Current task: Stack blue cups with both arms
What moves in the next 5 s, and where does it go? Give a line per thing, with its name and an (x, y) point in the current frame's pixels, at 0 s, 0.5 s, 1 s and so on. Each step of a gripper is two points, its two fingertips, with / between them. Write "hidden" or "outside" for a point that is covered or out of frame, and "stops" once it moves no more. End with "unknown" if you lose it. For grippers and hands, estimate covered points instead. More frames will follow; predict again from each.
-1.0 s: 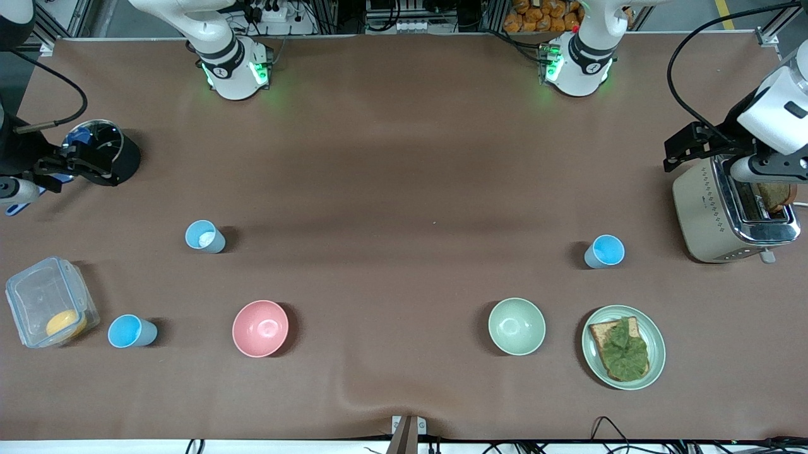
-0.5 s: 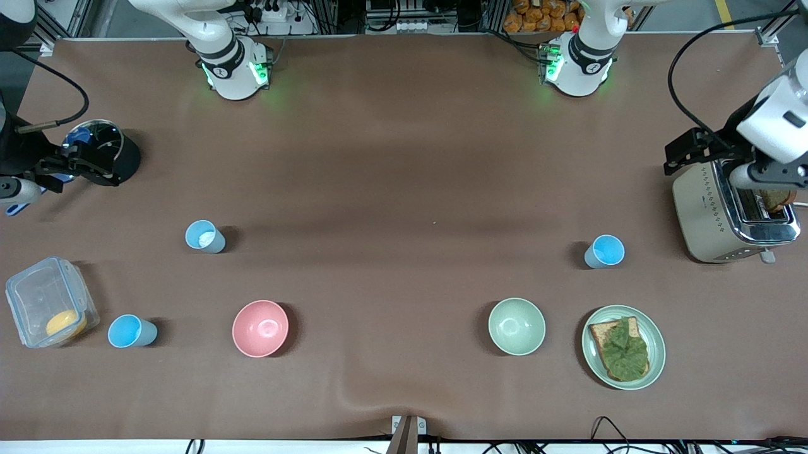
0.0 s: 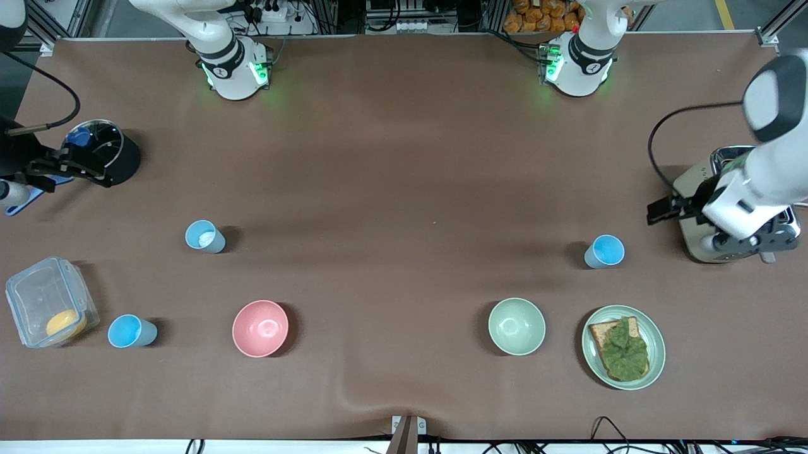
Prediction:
pale blue cup: (205, 236) (205, 236) (205, 236) (205, 236) (205, 236) (205, 236) (213, 231) (223, 226) (282, 213) (358, 203) (379, 210)
bright blue cup: (605, 251) (605, 251) (605, 251) (605, 251) (605, 252) (607, 249) (598, 242) (587, 236) (577, 232) (539, 223) (527, 220)
robot's left gripper: (650, 222)/(695, 221) (619, 239)/(657, 238) (611, 247)/(646, 246) (606, 250)/(632, 249) (616, 252)/(619, 252) (622, 251)/(623, 251) (612, 238)/(613, 238) (600, 236)/(601, 236) (598, 234)/(599, 234) (554, 222)/(555, 221) (539, 219)/(540, 218)
robot's right gripper: (56, 187)/(108, 183) (92, 211)/(138, 207) (120, 234)/(162, 230) (143, 231)/(179, 225) (153, 232)/(188, 227) (166, 234)/(199, 229) (188, 233)/(198, 232) (200, 228)/(200, 228) (267, 211)/(268, 211) (349, 198)/(350, 198) (371, 207)/(373, 207)

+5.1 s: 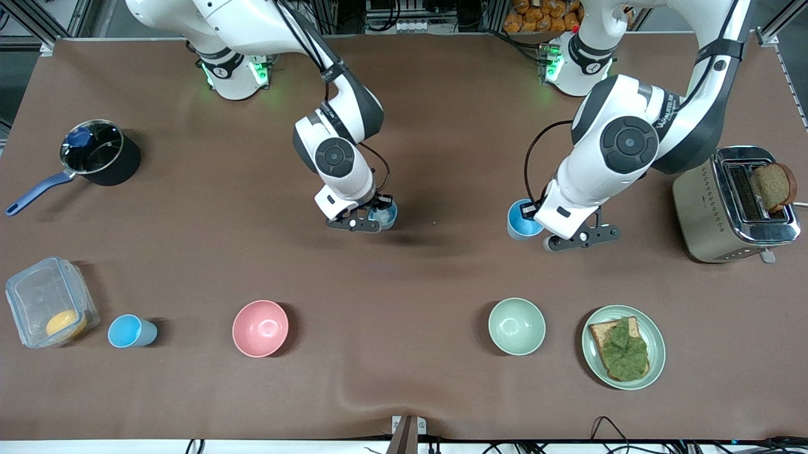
bright blue cup: (525, 219) (506, 218) (444, 210) (398, 207) (383, 206) stops
robot's left gripper: (539, 219)/(540, 218) (523, 216)/(524, 216) (449, 198)/(450, 198) (414, 204)/(415, 204) (397, 200)/(398, 200) (393, 203)/(395, 203) (392, 202)/(394, 201) (389, 220)/(416, 212) (519, 232)/(562, 218) (601, 203)/(653, 198) (629, 179)/(681, 178)
robot's right gripper: (369, 208)/(375, 208) (338, 209)/(370, 214) (263, 227)/(302, 231) (127, 204)/(171, 207) (69, 189)/(114, 188) (59, 182)/(107, 182) (45, 180)/(95, 176) (35, 179)/(86, 175) (32, 188)/(85, 183) (40, 180)/(92, 176) (59, 171)/(110, 165)

